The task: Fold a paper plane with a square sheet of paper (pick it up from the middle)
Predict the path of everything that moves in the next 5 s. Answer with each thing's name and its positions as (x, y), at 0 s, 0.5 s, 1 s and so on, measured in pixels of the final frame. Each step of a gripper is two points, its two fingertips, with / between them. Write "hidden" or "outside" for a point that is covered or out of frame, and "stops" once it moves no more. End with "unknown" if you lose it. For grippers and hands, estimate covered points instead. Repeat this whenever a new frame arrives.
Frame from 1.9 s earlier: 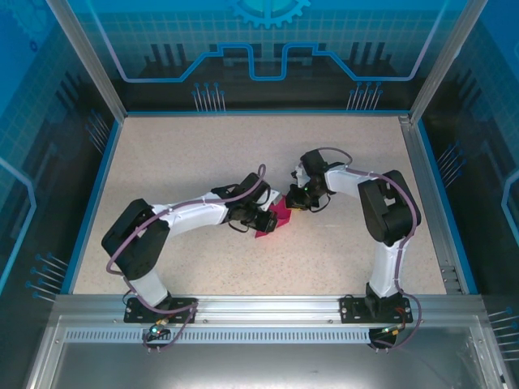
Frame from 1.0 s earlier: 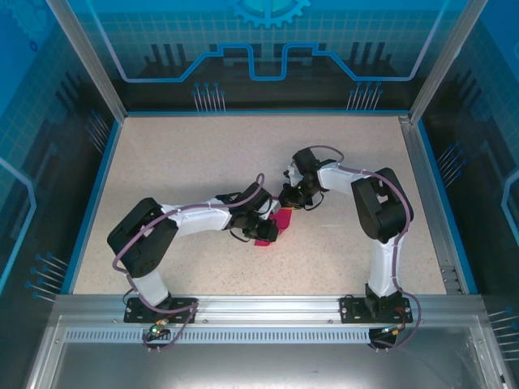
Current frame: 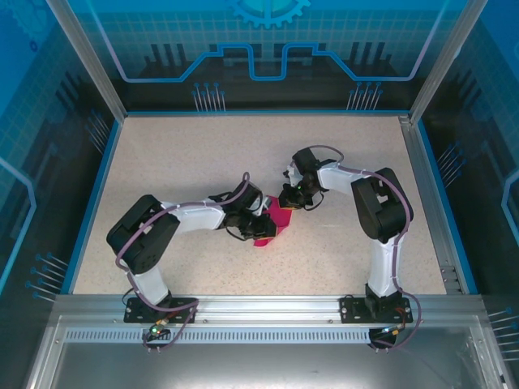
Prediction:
robot's left gripper: (273, 236)/(275, 236) (268, 225)/(270, 225) stops
robot's right gripper: (281, 208)/(284, 208) (281, 208)/(284, 208) (281, 208)/(284, 208) (281, 208)/(284, 208) (281, 208)/(283, 208) (281, 208)/(283, 208) (286, 212)/(289, 212) (277, 227)/(278, 227) stops

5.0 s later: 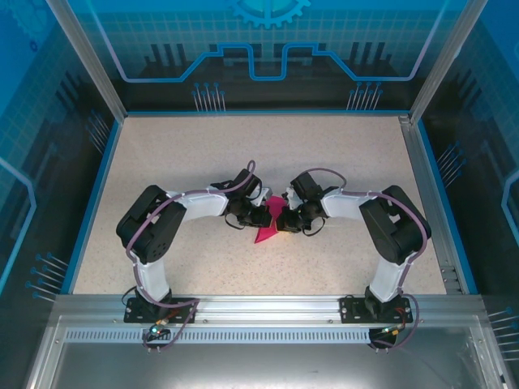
robot's left gripper: (268, 225)/(269, 225) (268, 226)/(268, 226) (268, 226)/(268, 226) (268, 226)/(268, 226) (267, 226)/(268, 226) (261, 218)/(269, 218) (267, 226)/(271, 226) (268, 235)/(272, 235) (266, 237)/(270, 236) (267, 233)/(272, 233) (262, 243)/(267, 242)

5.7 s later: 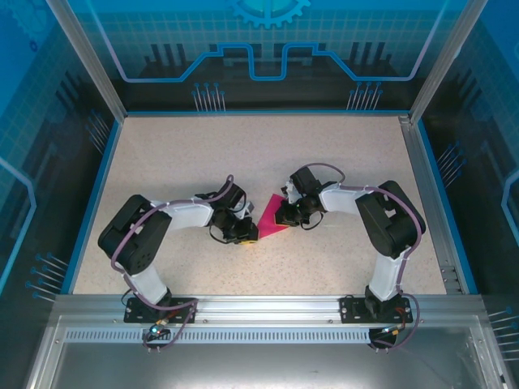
robot's left gripper: (252, 242)/(256, 241) (249, 239)/(254, 236) (264, 232)/(268, 230) (261, 234)/(264, 233) (261, 234)/(263, 233) (261, 234)/(263, 233) (262, 233)/(263, 233) (262, 233)/(263, 233) (260, 233)/(263, 232) (261, 233)/(267, 231) (262, 234)/(268, 232)
robot's right gripper: (277, 224)/(278, 224) (277, 224)/(278, 224) (277, 223)/(278, 224) (276, 223)/(278, 223) (268, 231)/(269, 231) (271, 230)/(272, 230) (283, 223)/(285, 224) (279, 216)/(282, 217) (276, 222)/(278, 223) stops

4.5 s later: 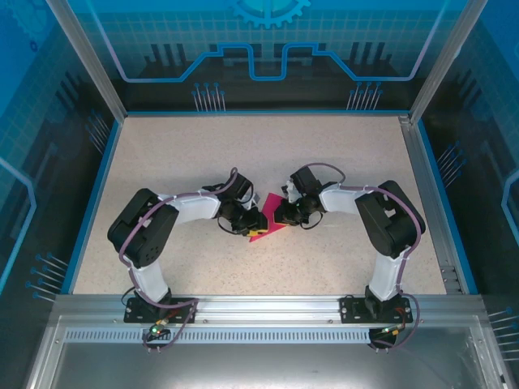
robot's left gripper: (261, 233)/(266, 231) (262, 234)/(268, 232) (261, 234)/(266, 233) (258, 235)/(264, 233) (258, 235)/(262, 234) (255, 235)/(260, 234) (254, 235)/(259, 233) (256, 239)/(261, 238) (251, 239)/(256, 238) (251, 232)/(256, 231) (255, 232)/(260, 231)

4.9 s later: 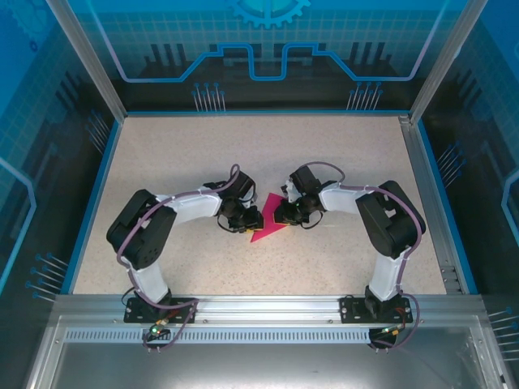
robot's right gripper: (276, 222)/(279, 222) (284, 219)/(288, 219) (298, 219)/(304, 221) (292, 221)/(299, 224) (286, 221)/(293, 224) (285, 221)/(292, 223) (283, 219)/(290, 221) (284, 219)/(291, 221) (283, 218)/(289, 220) stops

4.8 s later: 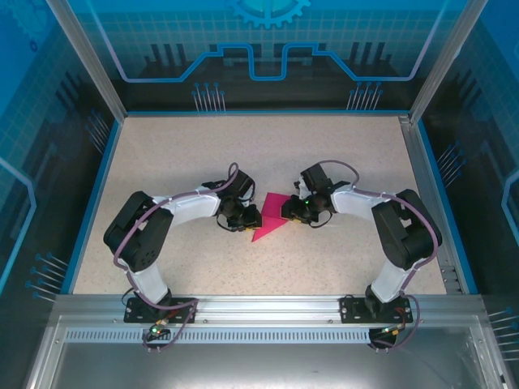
robot's left gripper: (255, 228)/(259, 227) (255, 228)/(259, 227) (254, 228)/(259, 227) (248, 221)/(257, 220) (258, 232)/(270, 234) (254, 229)/(265, 233) stops
robot's right gripper: (283, 216)/(290, 218) (281, 216)/(287, 217) (280, 213)/(285, 215) (280, 215)/(282, 216) (277, 211)/(280, 212) stops

